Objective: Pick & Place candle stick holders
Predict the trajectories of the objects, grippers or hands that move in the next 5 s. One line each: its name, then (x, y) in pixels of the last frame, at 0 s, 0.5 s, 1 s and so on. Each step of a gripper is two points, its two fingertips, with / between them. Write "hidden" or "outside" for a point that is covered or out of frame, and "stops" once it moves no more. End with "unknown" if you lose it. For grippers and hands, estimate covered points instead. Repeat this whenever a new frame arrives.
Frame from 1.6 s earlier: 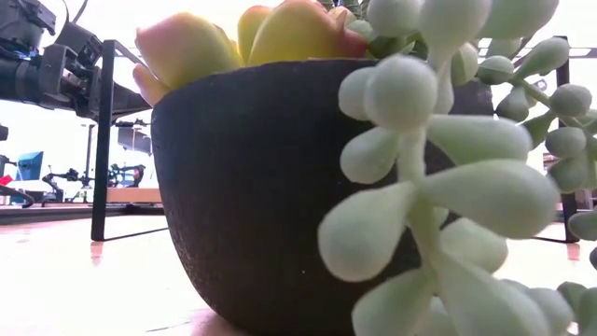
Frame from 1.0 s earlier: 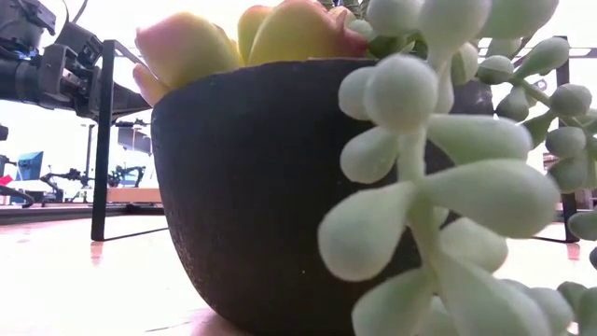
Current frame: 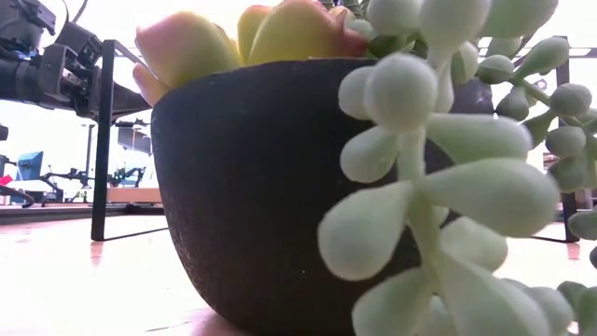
robot's right gripper: outside (421, 10)/(419, 11) (386, 40)/(384, 40) (379, 66)/(378, 67) (390, 85)/(389, 86) (392, 85)/(390, 86) (387, 93)/(386, 94) (387, 105)/(386, 106) (382, 122)/(381, 122) (379, 127)/(378, 127) (378, 128)/(377, 128)

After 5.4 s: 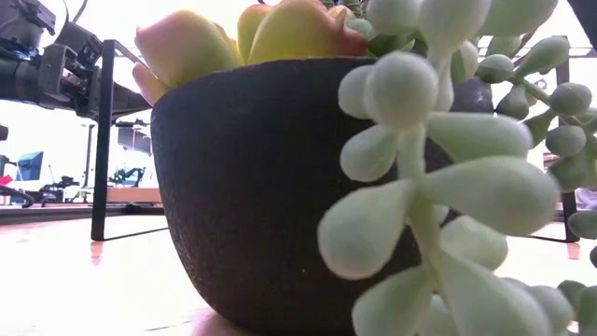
robot's right gripper: (380, 127)/(373, 130) (375, 127)/(370, 130) (370, 125)/(361, 129) (369, 97)/(355, 104) (404, 7)/(392, 20) outside outside outside outside outside outside

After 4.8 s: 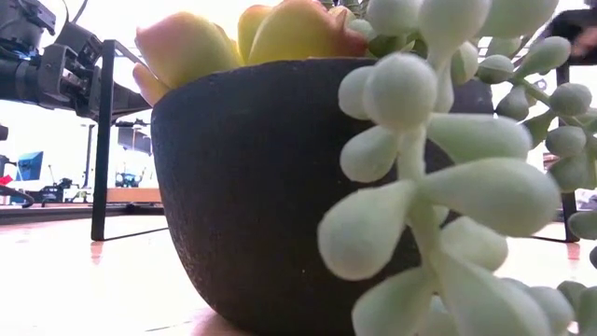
robot's right gripper: outside (506, 33)/(504, 36) (465, 72)/(464, 74) (439, 98)/(438, 99) (444, 118)/(444, 119) (458, 119)/(457, 120) (459, 120)/(458, 120) (460, 122)/(456, 125) (454, 123)/(450, 127) (456, 122)/(448, 128) (454, 102)/(447, 109)

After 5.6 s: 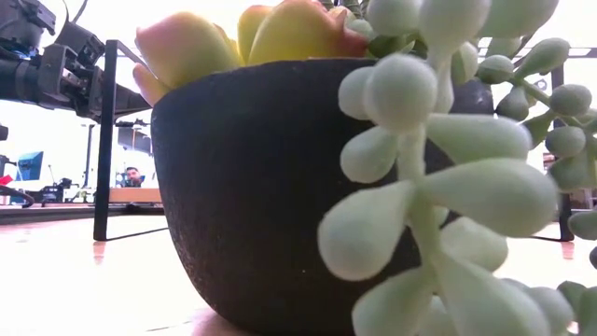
robot's left gripper: (155, 106)/(154, 105) (155, 106)/(154, 105) (155, 106)/(154, 105) (155, 106)/(154, 105) (155, 106)/(154, 105) (155, 106)/(154, 105) (155, 106)/(154, 105) (155, 106)/(154, 105) (155, 106)/(154, 105) (155, 106)/(154, 105) (143, 83)/(141, 82)
robot's right gripper: (453, 30)/(446, 41) outside (532, 11)/(532, 11) (500, 11)/(500, 11) (470, 5)/(470, 5) (469, 39)/(469, 39) (468, 74)/(468, 74) (463, 82)/(463, 82) stops

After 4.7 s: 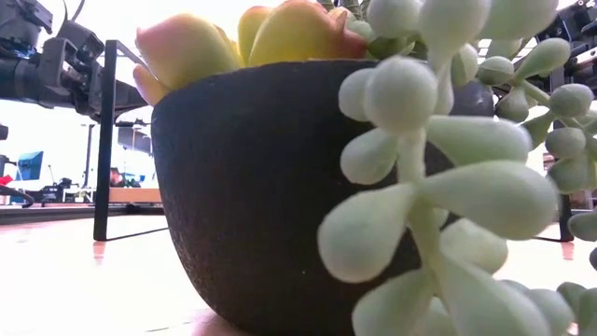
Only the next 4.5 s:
robot's left gripper: (154, 104)/(154, 103) (132, 72)/(130, 71) (134, 69)/(132, 67) stops

